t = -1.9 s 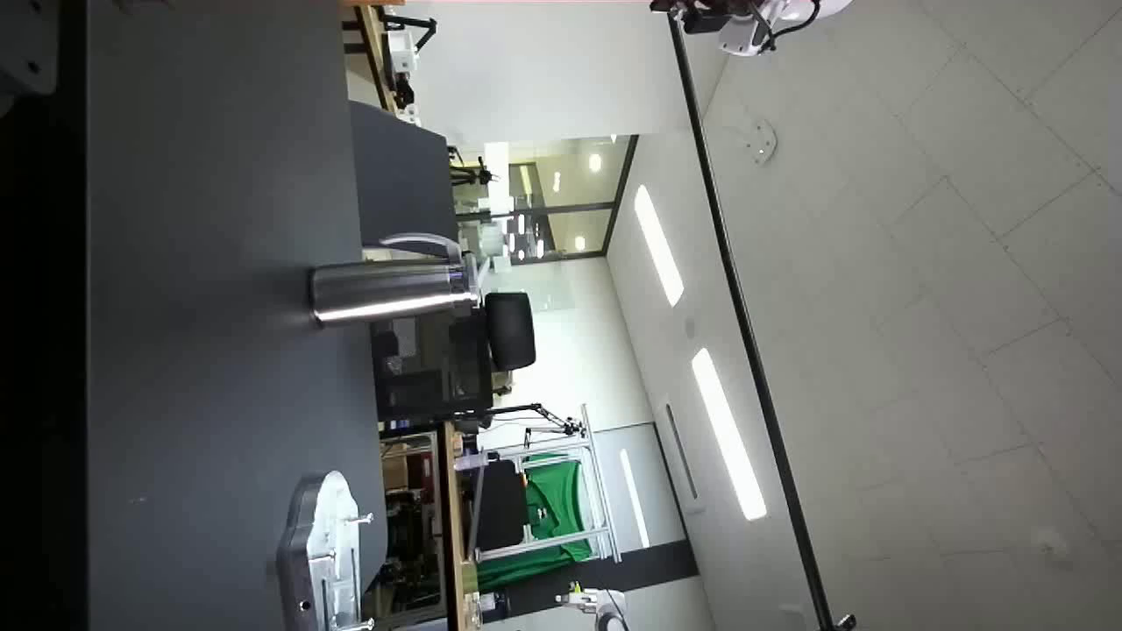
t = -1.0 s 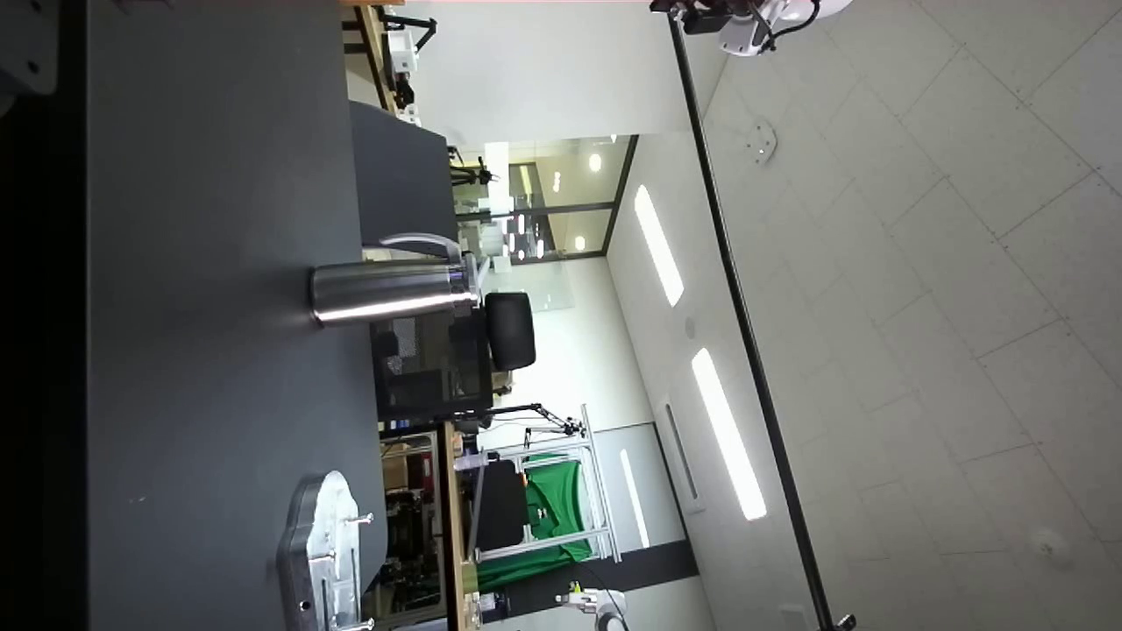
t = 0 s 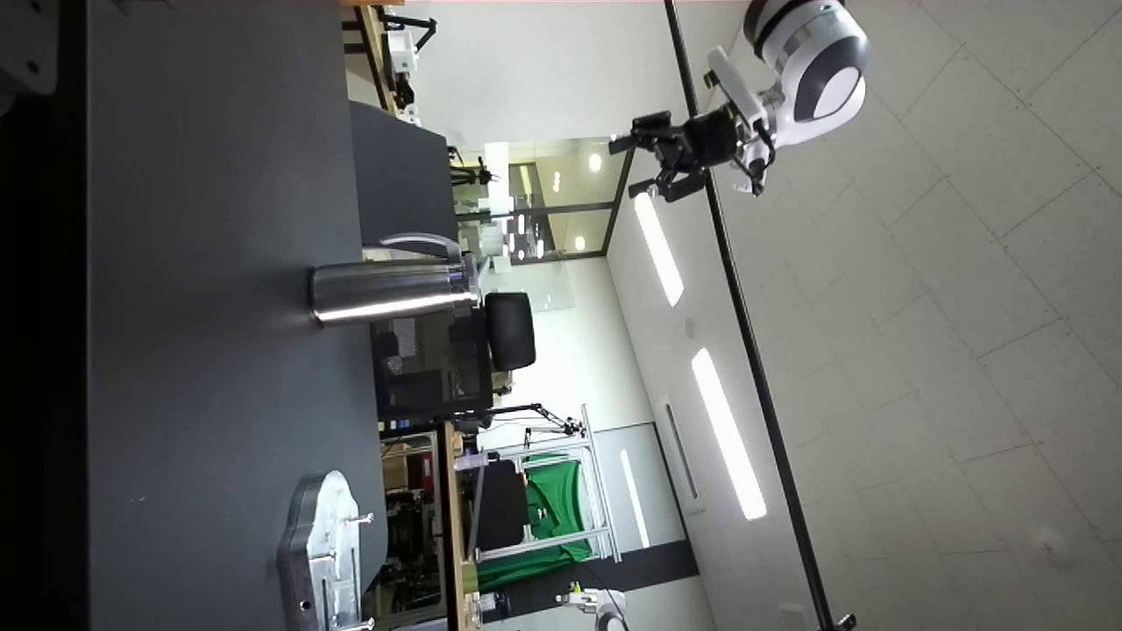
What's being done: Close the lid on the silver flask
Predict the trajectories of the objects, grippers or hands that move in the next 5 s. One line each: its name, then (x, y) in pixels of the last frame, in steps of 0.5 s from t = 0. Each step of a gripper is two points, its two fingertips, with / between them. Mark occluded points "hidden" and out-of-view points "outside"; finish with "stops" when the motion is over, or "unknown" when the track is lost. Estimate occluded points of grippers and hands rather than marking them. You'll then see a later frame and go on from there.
black robot gripper: (629, 191)/(610, 149) (625, 233)/(606, 195) (610, 250)/(593, 216) (589, 254)/(576, 225) (568, 258)/(559, 233) (553, 262)/(548, 246) (539, 266)/(537, 258) (525, 268)/(524, 263) (513, 268)/(512, 263) (505, 268)/(503, 263) (497, 268)/(497, 262)

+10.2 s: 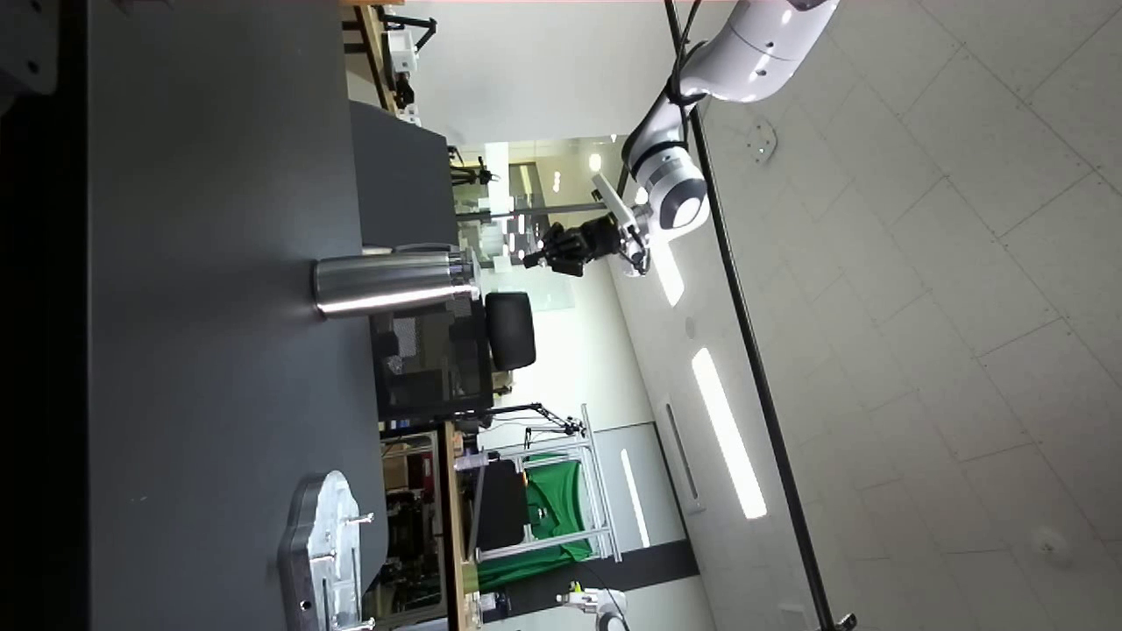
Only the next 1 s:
black robot gripper: (524, 265)/(522, 259) (544, 245)/(537, 223) (548, 221)/(541, 181)

